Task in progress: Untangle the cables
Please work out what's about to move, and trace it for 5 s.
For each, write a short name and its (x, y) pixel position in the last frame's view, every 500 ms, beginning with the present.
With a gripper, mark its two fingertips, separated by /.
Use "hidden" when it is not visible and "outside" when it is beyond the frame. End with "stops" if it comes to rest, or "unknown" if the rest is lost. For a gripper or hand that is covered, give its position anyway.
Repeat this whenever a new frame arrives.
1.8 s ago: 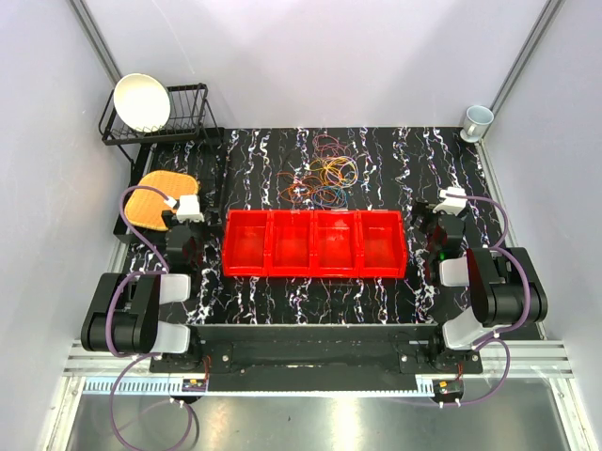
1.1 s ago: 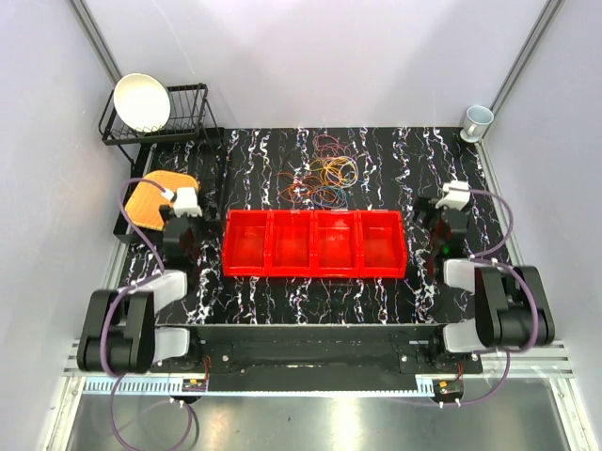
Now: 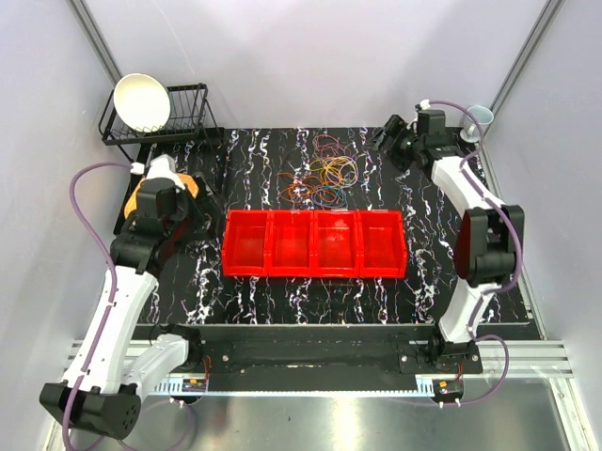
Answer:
white cable: (342, 172) (342, 172) (342, 172) (338, 158) (331, 134) (311, 129) (314, 135) (324, 161) (323, 167) (323, 156) (292, 161)
robot's left gripper: (191, 213)/(222, 200) (187, 247)/(221, 240) (182, 249)/(216, 241) (180, 251)/(215, 242) (180, 251)/(215, 242) (188, 247)/(222, 239) (233, 186)/(264, 187) (280, 150)/(308, 156) (295, 151)/(322, 160) (312, 150)/(312, 150) (236, 132)/(236, 132)
robot's right gripper: (364, 147)/(382, 160) (349, 149)/(361, 164) (338, 155)/(345, 165) (342, 163)/(342, 163) (332, 107)/(332, 107) (319, 83)/(319, 83) (322, 122)/(322, 122) (328, 133)/(328, 133) (328, 135)/(328, 135) (328, 141)/(328, 141) (352, 162)/(352, 162)

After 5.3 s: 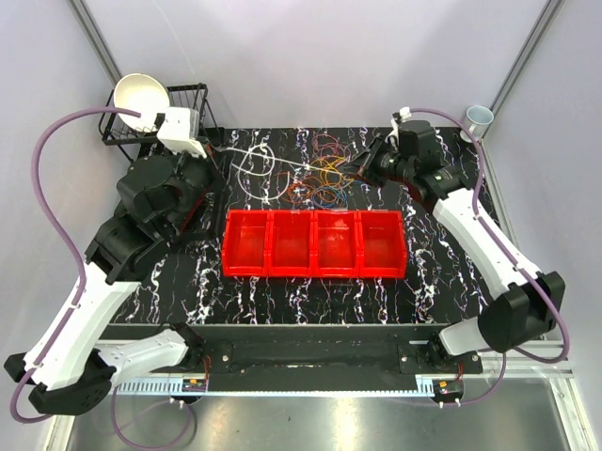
white cable: (270, 169) (235, 193) (233, 217) (244, 234) (248, 242) stops
robot's left gripper: (230, 148)/(230, 148) (212, 158)/(212, 158) (213, 191)/(213, 191) (225, 201)/(225, 201) (227, 215)/(227, 215) (221, 226)/(245, 221) (204, 215)/(239, 205) (194, 238)/(228, 231) (204, 245)/(238, 240) (208, 248)/(243, 245) (210, 248)/(244, 247)
robot's right gripper: (343, 170)/(343, 170) (336, 177)/(354, 190) (336, 178)/(354, 190) (336, 178)/(354, 190) (335, 182)/(354, 193) (335, 185)/(354, 197) (341, 190)/(362, 202) (355, 207)/(377, 220) (354, 210)/(377, 221) (347, 208)/(367, 218) (333, 174)/(353, 181)

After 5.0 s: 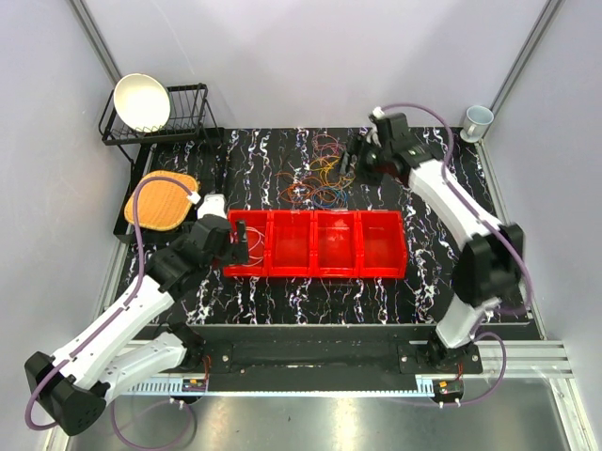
yellow cable: (333, 171) (333, 171) (334, 171) (333, 161) (332, 148) (336, 162) (338, 164) (339, 162) (339, 161) (339, 160) (325, 156)
robot's left gripper: (210, 248)/(244, 247) (212, 250)/(246, 249) (214, 251)/(248, 251) (215, 251)/(248, 252) (225, 240)/(257, 241) (247, 200)/(278, 204) (259, 181)/(289, 185) (296, 183)/(321, 192) (317, 191)/(339, 198) (340, 190)/(340, 190) (295, 163)/(295, 163)
robot's right gripper: (333, 173)/(353, 181) (326, 153)/(342, 160) (330, 155)/(344, 164) (329, 161)/(329, 161) (335, 74)/(335, 74) (326, 118)/(326, 118) (326, 125)/(326, 125) (330, 121)/(330, 121) (331, 118)/(331, 118) (331, 119)/(331, 119) (363, 119)/(363, 119)

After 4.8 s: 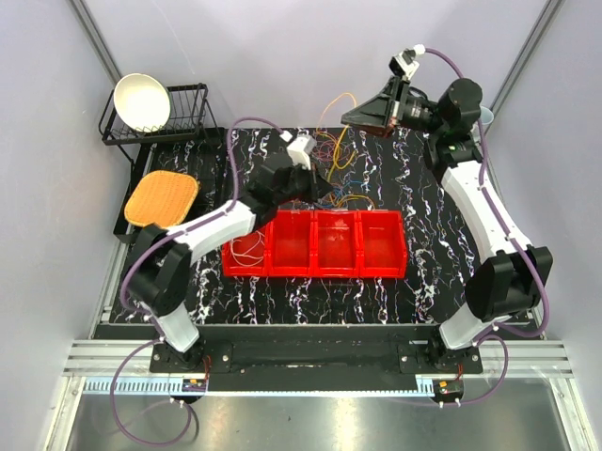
yellow cable: (340, 157) (306, 154) (287, 171) (265, 187) (273, 196) (292, 202) (300, 213) (310, 208) (307, 215) (300, 226) (295, 235)
robot's left gripper: (332, 186)/(332, 186) (241, 128)/(241, 128) (242, 136)/(242, 136) (235, 145)/(235, 145) (253, 166)/(253, 166) (271, 174)/(271, 174) (291, 178)/(291, 178) (299, 176)/(299, 176) (270, 191)/(270, 191) (268, 214)/(268, 214) (280, 232)/(280, 232)
robot's right gripper: (343, 118)/(343, 118) (365, 156)/(365, 156) (359, 169)/(369, 183) (360, 171)/(371, 185) (362, 172)/(372, 186) (362, 176)/(373, 190) (362, 181)/(372, 195) (362, 185)/(372, 199) (361, 187)/(372, 201) (361, 189)/(372, 202) (360, 192)/(371, 205)

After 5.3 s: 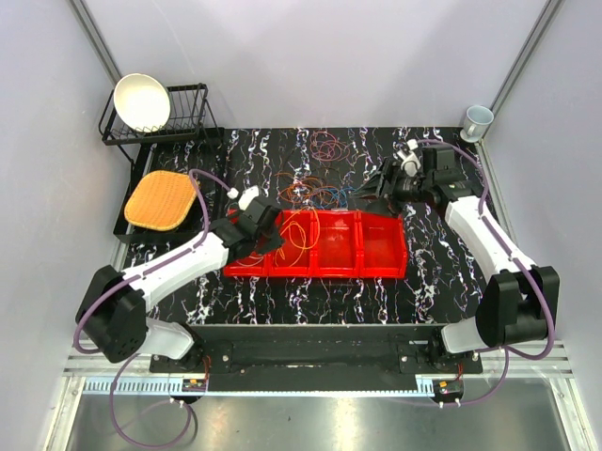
dark brown cable: (305, 177) (305, 177) (305, 177) (305, 177) (305, 177) (305, 177) (301, 176) (311, 93) (319, 114) (338, 121) (355, 168)
robot's left gripper: (280, 242)/(280, 242) (271, 247)/(291, 240) (279, 234)/(303, 227) (252, 228)/(280, 226) (210, 249)/(240, 249) (207, 249)/(237, 251) stops
robot's right gripper: (352, 196)/(363, 209) (339, 203)/(351, 214) (338, 203)/(350, 215) (342, 192)/(357, 202) (327, 167)/(342, 173) (311, 168)/(327, 167) (315, 170)/(315, 170) (318, 71)/(318, 71) (322, 91)/(322, 91) (340, 84)/(340, 84) (369, 105)/(369, 105)

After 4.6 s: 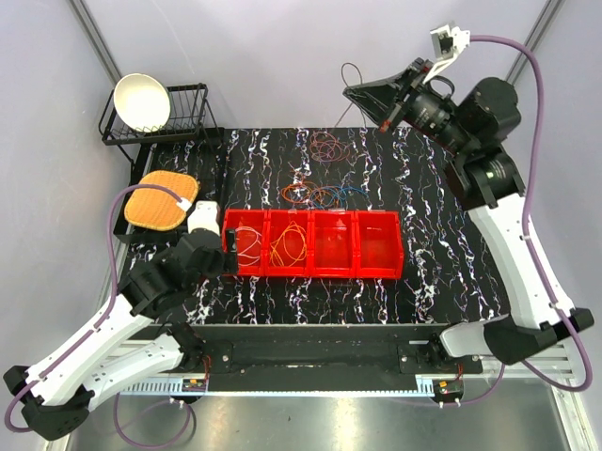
dark brown cable: (345, 120) (358, 188) (360, 197) (359, 191) (343, 206) (338, 221) (335, 233) (333, 241) (333, 247) stops
robot's right gripper: (346, 89)/(346, 89) (378, 109)/(378, 109) (388, 116)/(388, 116) (371, 114)/(371, 114) (346, 146)/(346, 146) (342, 167)/(342, 167) (340, 192)/(340, 192) (330, 212)/(330, 212) (339, 223)/(339, 223) (337, 232)/(337, 232) (329, 227)/(337, 226)

